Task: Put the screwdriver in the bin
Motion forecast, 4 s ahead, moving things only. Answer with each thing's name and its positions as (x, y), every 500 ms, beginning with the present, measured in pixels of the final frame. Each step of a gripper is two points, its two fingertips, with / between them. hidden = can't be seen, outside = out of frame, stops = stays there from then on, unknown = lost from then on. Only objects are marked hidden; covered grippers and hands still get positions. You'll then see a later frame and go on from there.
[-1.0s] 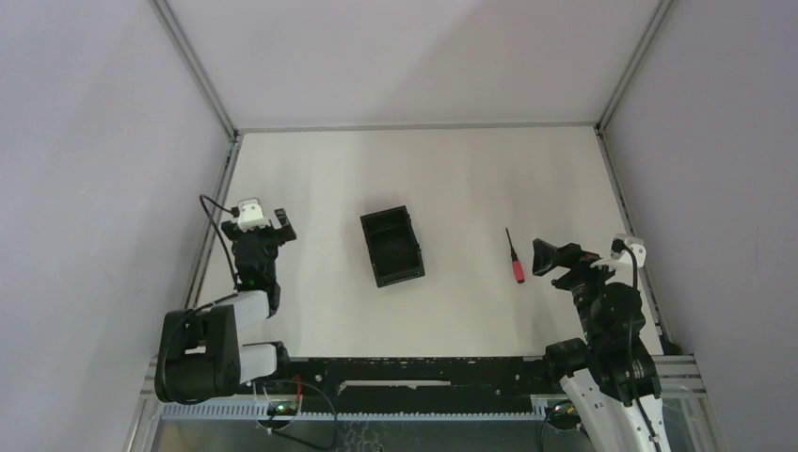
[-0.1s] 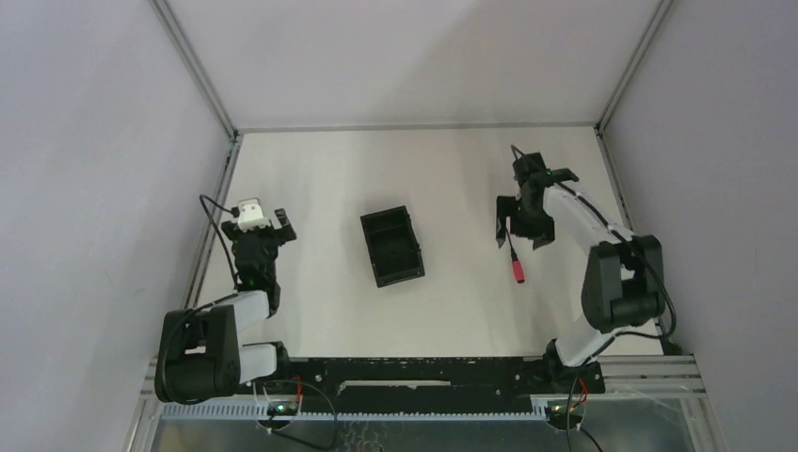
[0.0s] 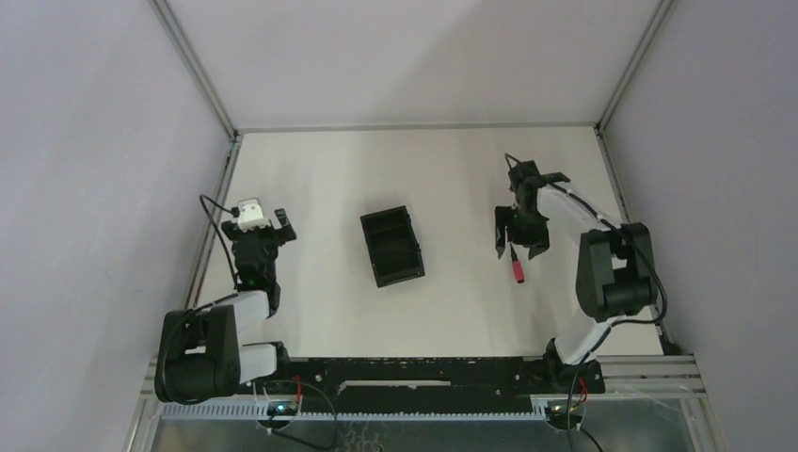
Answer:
red-handled screwdriver: (515, 258) (516, 257) (523, 224) (436, 216) (395, 232) (395, 244) (395, 252) stops
right gripper: (499, 257)/(530, 258) (509, 263)/(523, 264) (516, 231)/(527, 231) (433, 224)/(444, 221) (394, 239)/(403, 233) (390, 247)/(407, 237) (394, 232)/(415, 223) (445, 234)/(466, 229) (480, 272)/(501, 275)

